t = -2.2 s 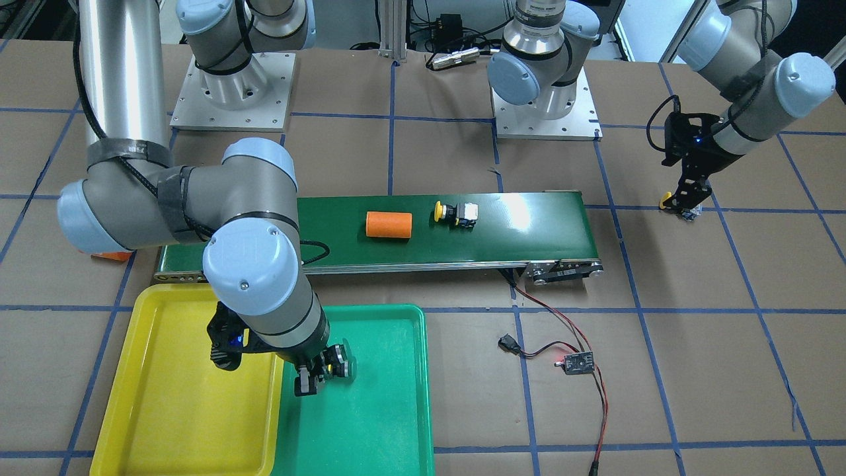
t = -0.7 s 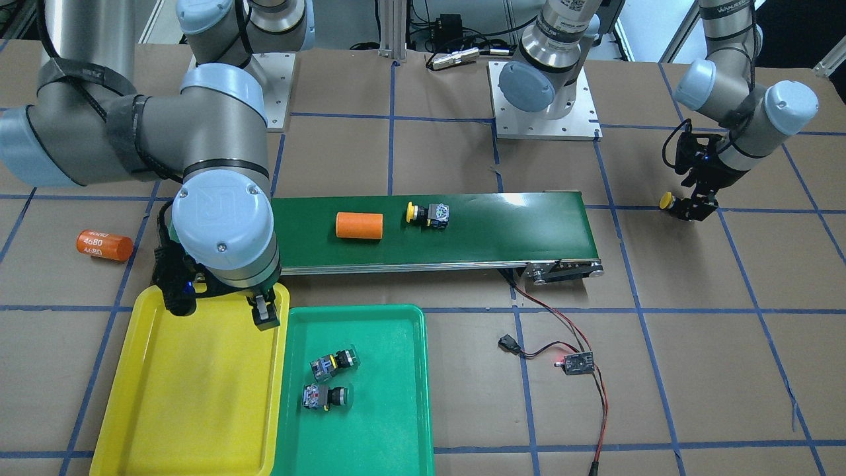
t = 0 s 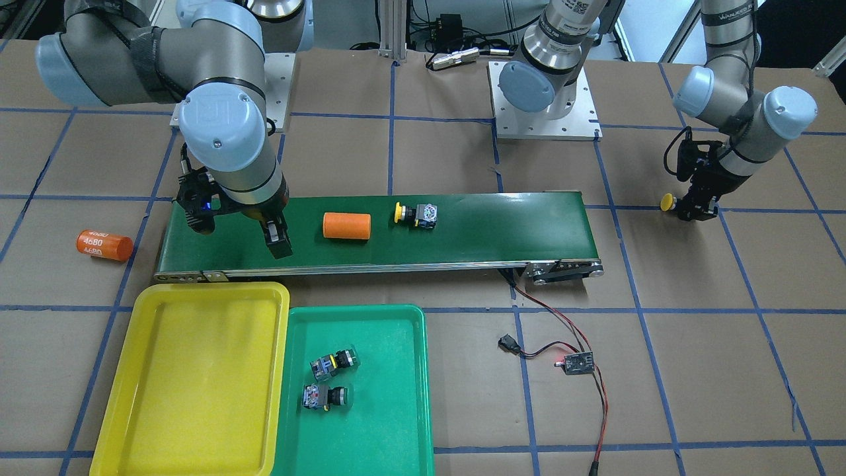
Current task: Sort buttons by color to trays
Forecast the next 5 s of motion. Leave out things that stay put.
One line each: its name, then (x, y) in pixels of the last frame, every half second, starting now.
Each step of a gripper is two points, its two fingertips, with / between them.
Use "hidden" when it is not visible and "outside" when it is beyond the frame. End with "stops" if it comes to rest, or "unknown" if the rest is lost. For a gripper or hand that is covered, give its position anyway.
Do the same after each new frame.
orange cylinder: (346, 226) (337, 226) (327, 226) (316, 226) (308, 227) (300, 227) (290, 227) (280, 227) (270, 227) (260, 226) (250, 224)
yellow push button: (415, 214) (406, 214) (396, 214) (386, 214) (378, 215) (369, 216) (360, 216) (351, 217) (341, 217) (332, 217) (322, 217)
yellow push button: (681, 205) (673, 204) (660, 203) (564, 200) (521, 213) (489, 224) (480, 224) (471, 225) (462, 225) (453, 225) (444, 225)
robot's left gripper: (683, 219)/(683, 205) (689, 217)/(687, 202) (663, 218)/(660, 200) (574, 212)/(570, 194) (510, 219)/(507, 200) (505, 231)/(499, 196) (519, 231)/(507, 188) (550, 204)/(521, 156) (562, 179)/(518, 137) (573, 167)/(516, 137) (585, 156)/(521, 145)

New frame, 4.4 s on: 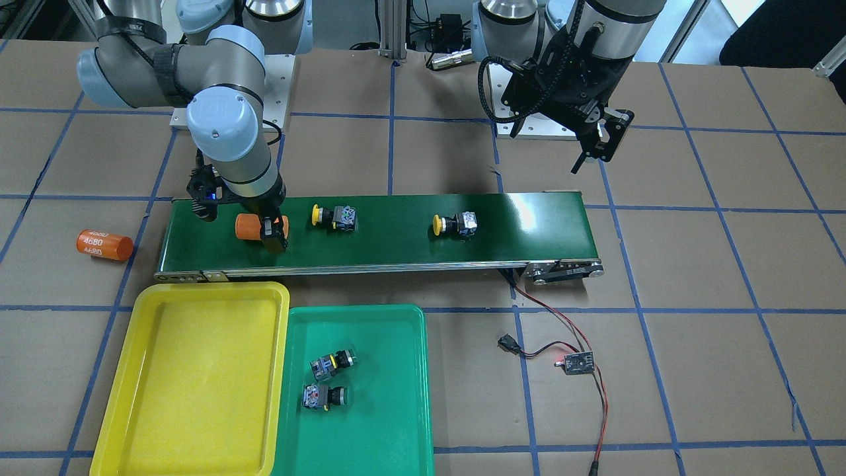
orange cylinder: (262, 226) (251, 224) (241, 222) (231, 223) (221, 223) (211, 223) (200, 223) (191, 221) hidden hidden hidden
yellow push button: (333, 217) (324, 217) (314, 217) (304, 218) (294, 220) (284, 221) (274, 228) (244, 293) (227, 328) (214, 356) (213, 360)
yellow push button: (455, 225) (445, 225) (436, 225) (426, 225) (416, 226) (407, 226) (396, 226) (386, 226) (376, 226) (366, 226) (356, 227)
robot's left gripper: (572, 168)/(517, 136) (582, 158)/(519, 144) (599, 150)/(535, 146) (603, 146)/(539, 145) (604, 150)/(540, 150) (603, 146)/(539, 146) (605, 162)/(541, 162) (608, 166)/(544, 167) (599, 147)/(535, 147) (592, 146)/(530, 145) (588, 147)/(527, 146)
robot's right gripper: (281, 243)/(277, 201) (284, 239)/(279, 197) (285, 238)/(281, 197) (285, 238)/(281, 196) (285, 238)/(281, 197) (286, 234)/(283, 207) (280, 239)/(278, 221) (250, 299)/(248, 279) (207, 355)/(203, 323) (220, 296)/(209, 246) (248, 245)/(240, 199)

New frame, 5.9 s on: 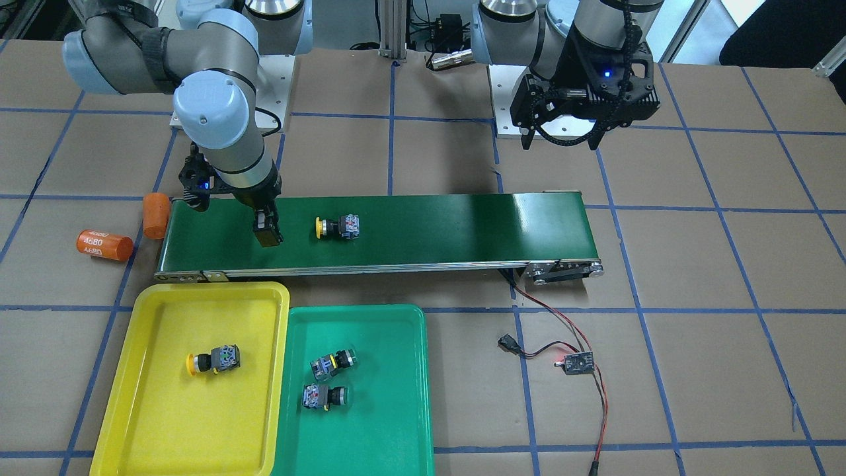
yellow push button: (337, 227) (327, 227) (318, 227) (308, 227) (299, 227) (288, 240) (277, 261) (265, 282) (248, 292) (231, 299) (213, 306)
robot's right gripper: (277, 237)/(275, 194) (279, 240)/(278, 198) (277, 241)/(276, 198) (278, 240)/(277, 198) (279, 241)/(278, 199) (281, 240)/(280, 201) (281, 236)/(280, 221) (264, 281)/(264, 265) (211, 340)/(209, 322) (193, 351)/(188, 302) (234, 312)/(215, 268)

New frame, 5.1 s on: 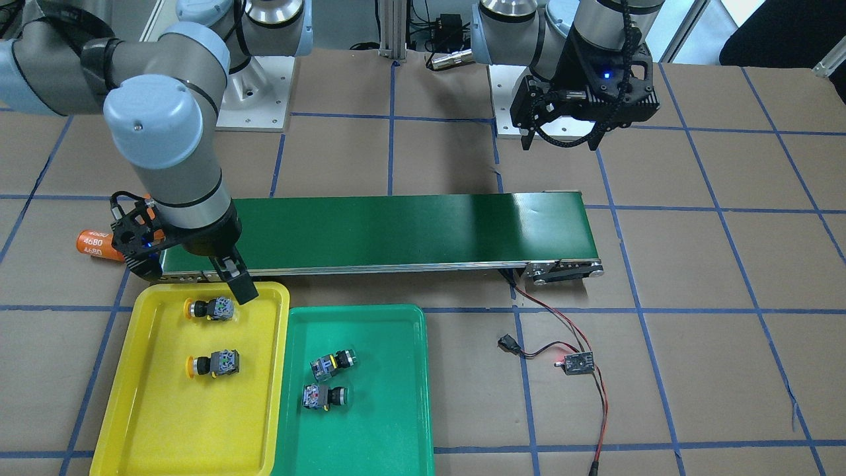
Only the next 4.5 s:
robot's right gripper: (244, 299)/(221, 256) (245, 248)/(200, 214) (236, 177)/(177, 168) (245, 156)/(174, 163) (240, 161)/(171, 171) stops

